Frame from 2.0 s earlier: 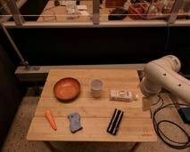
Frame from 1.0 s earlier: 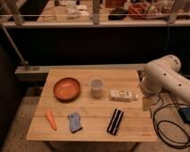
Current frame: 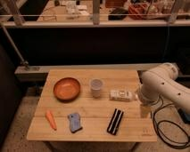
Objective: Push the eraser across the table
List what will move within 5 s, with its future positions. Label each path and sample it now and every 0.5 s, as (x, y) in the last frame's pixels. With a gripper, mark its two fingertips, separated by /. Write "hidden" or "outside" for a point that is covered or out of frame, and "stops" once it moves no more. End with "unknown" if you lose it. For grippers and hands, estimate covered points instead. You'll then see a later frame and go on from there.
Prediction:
robot's right gripper: (144, 117)/(138, 94) (144, 122)/(137, 99) (143, 125)/(135, 102) (142, 126)/(134, 104) (141, 129)/(133, 106) (142, 131)/(134, 108) (143, 133)/(134, 110) (143, 134)/(135, 113) (143, 132)/(137, 117) (141, 127)/(140, 124) (139, 130)/(138, 128)

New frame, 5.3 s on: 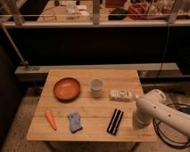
black striped eraser: (115, 122) (115, 122) (115, 122) (115, 122) (115, 122) (114, 122) (113, 121) (112, 121) (112, 120) (111, 120) (110, 119)
robot's right gripper: (137, 129)/(136, 127) (134, 129)/(133, 128) (131, 129)/(130, 127) (129, 130)/(128, 128) (127, 130)/(126, 128) (122, 130)/(121, 128) (117, 128)/(116, 127) (115, 128)/(114, 126) (114, 127)/(113, 125) (113, 126)/(112, 124) (110, 124)/(109, 122)

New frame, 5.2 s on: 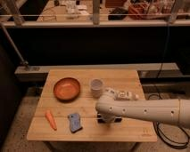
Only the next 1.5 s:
black striped eraser: (110, 118) (109, 115) (111, 112) (111, 111)
robot's right gripper: (109, 123)/(108, 122) (109, 119)/(108, 118) (110, 117)/(109, 116) (111, 115)/(110, 114)

